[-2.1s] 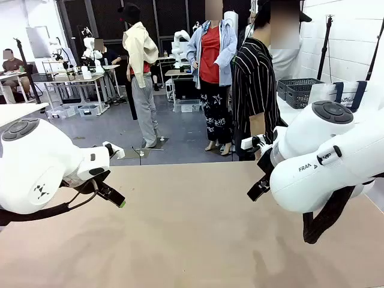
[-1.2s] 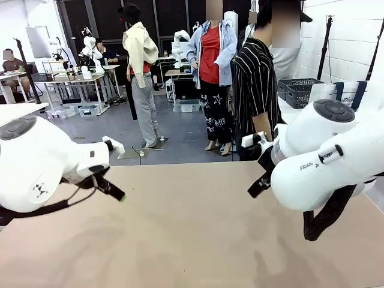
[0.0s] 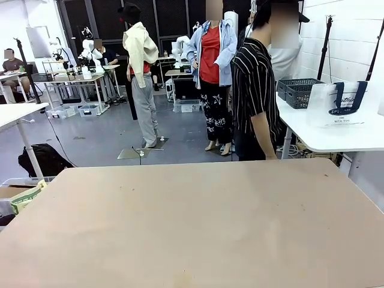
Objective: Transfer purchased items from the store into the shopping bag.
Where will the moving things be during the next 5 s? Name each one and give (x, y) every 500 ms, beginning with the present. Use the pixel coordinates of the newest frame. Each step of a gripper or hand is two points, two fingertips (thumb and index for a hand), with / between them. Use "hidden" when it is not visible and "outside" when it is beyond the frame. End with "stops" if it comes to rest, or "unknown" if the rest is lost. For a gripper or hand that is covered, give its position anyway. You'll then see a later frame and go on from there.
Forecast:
white shopping bag with navy handles: (338, 105) (338, 105) (338, 105) (338, 105) (324, 94) (308, 87) (281, 94) (234, 100) (199, 108) (186, 123) (184, 135)
hand on the left: outside (280, 160)/(278, 166) (298, 114)/(298, 123) (313, 104)/(320, 112) (295, 98)/(301, 104) (275, 94)/(280, 97) (247, 97)/(251, 100) (208, 101)/(212, 104) (187, 103)/(190, 107) outside outside
hand on the right: outside outside outside outside outside outside (263, 147)/(266, 151) (245, 150)/(248, 154) (239, 160)/(244, 163) (248, 164)/(252, 169) outside

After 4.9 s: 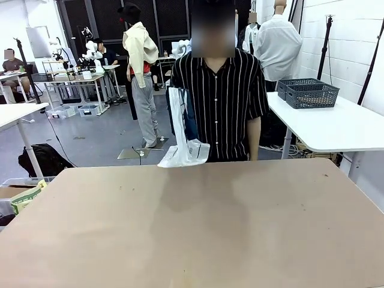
white shopping bag with navy handles: (184, 131) (183, 150) (183, 169) (182, 188) stops
robot's left gripper: outside outside outside outside (67, 121)/(44, 115) (105, 114)/(86, 109) (118, 109)/(99, 108) (183, 109)/(166, 110) (185, 115)/(168, 116) (191, 127)/(174, 129) (190, 129)/(173, 130)
robot's right gripper: outside outside outside outside (374, 120)/(341, 122) (317, 120)/(291, 126) (304, 113)/(278, 119) (231, 124)/(206, 123) (227, 129)/(202, 129) (211, 142)/(185, 141) (205, 146)/(180, 145)

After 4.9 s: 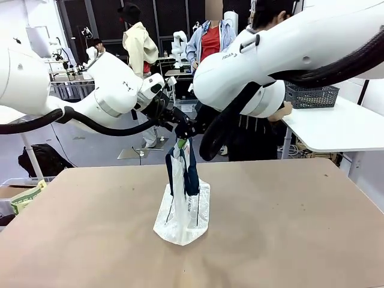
dark grey plastic basket: (311, 96) (311, 96) (311, 97) (306, 99) (300, 102) (296, 103) (290, 103) (283, 112) (274, 121) (271, 127) (262, 136)
brown spiral notebook: (312, 100) (312, 100) (311, 100) (306, 102) (300, 106) (295, 107) (289, 107) (279, 117) (268, 126) (263, 131) (253, 140)
hand on the left: (287, 103)/(292, 106) (304, 93)/(311, 96) (312, 89)/(323, 92) (304, 92)/(318, 98) (299, 95)/(309, 105) (290, 93)/(301, 101) (288, 97)/(290, 105) (261, 111)/(268, 119) (246, 120)/(251, 125) (241, 124)/(243, 134) (231, 134)/(232, 144)
hand on the right: outside outside outside outside outside outside outside outside outside (283, 102)/(290, 110) (276, 109)/(285, 118)
robot's left gripper: (190, 128)/(174, 129) (188, 133)/(171, 134) (190, 130)/(176, 131) (190, 127)/(176, 128) (187, 129)/(173, 130) (188, 123)/(174, 124) (185, 128)/(172, 128) (183, 131)/(169, 132) (184, 132)/(170, 132) (184, 134)/(170, 134) (179, 137)/(172, 137)
robot's right gripper: (206, 146)/(181, 145) (203, 151)/(178, 150) (201, 153)/(176, 151) (199, 147)/(174, 146) (201, 151)/(175, 150) (200, 150)/(174, 149) (199, 149)/(173, 148) (199, 150)/(173, 150) (199, 153)/(174, 153) (200, 158)/(174, 158) (196, 161)/(180, 161)

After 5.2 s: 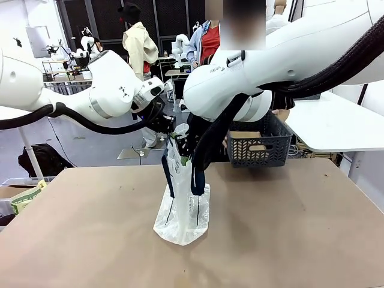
white shopping bag with navy handles: (182, 188) (176, 186) (169, 184) (163, 183) stops
dark grey plastic basket: (259, 140) (261, 154) (264, 168) (266, 179) stops
brown spiral notebook: (248, 144) (251, 157) (253, 171) (255, 182) (255, 182) (255, 182) (255, 180) (256, 170) (256, 161) (235, 140) (181, 102)
hand on the left: (227, 137)/(227, 148) (228, 142)/(228, 155) (229, 146)/(229, 163) (229, 149)/(230, 169) (229, 149)/(230, 169) (229, 149)/(230, 169) (229, 148)/(232, 167) (234, 142)/(241, 157) (238, 137)/(250, 147) (224, 119)/(234, 125) (180, 84)/(179, 82)
hand on the right: (274, 112)/(283, 122) (277, 124)/(285, 133) (280, 136)/(286, 145) (282, 146)/(288, 154) stops
robot's left gripper: (177, 137)/(173, 137) (168, 136)/(167, 136) (136, 134)/(135, 134) (116, 150)/(116, 150) (124, 143)/(123, 143) stops
robot's right gripper: (193, 162)/(183, 162) (192, 162)/(192, 162) (198, 159)/(198, 159) (201, 159)/(201, 159) (198, 167)/(198, 167) stops

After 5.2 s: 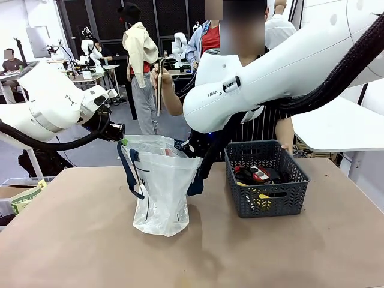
red and black tool: (258, 175) (258, 175) (258, 175) (258, 175) (258, 175) (256, 178) (253, 177) (245, 138) hidden hidden (148, 152)
hand on the left: (162, 70)/(157, 65) (189, 95)/(188, 92) (215, 119)/(219, 118) (242, 144)/(250, 145) (257, 174)/(256, 185) (258, 176)/(254, 185) (258, 173)/(254, 183) (250, 134)/(253, 143) (195, 123)/(190, 126) (174, 134)/(161, 137) (164, 148)/(145, 152)

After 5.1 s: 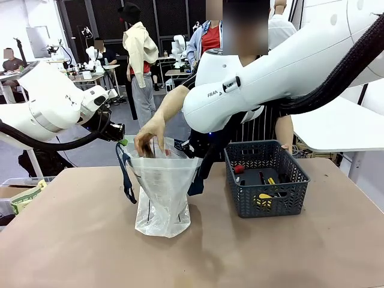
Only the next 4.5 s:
white marker pen: (238, 182) (238, 182) (238, 182) (239, 182) (248, 181) (247, 179) (249, 181) (253, 181) (258, 178) (258, 175)
yellow utility knife: (272, 183) (272, 183) (272, 183) (272, 183) (272, 183) (272, 183) (272, 183) (271, 183) (267, 183) (265, 181)
hand on the left: (163, 151)/(142, 155) (188, 124)/(182, 126) (265, 167)/(259, 176) (252, 180)/(246, 185) (254, 178)/(248, 184) (249, 176)/(243, 183) (256, 178)/(248, 184) (268, 179)/(252, 185) (267, 178)/(261, 185) (263, 172)/(257, 183)

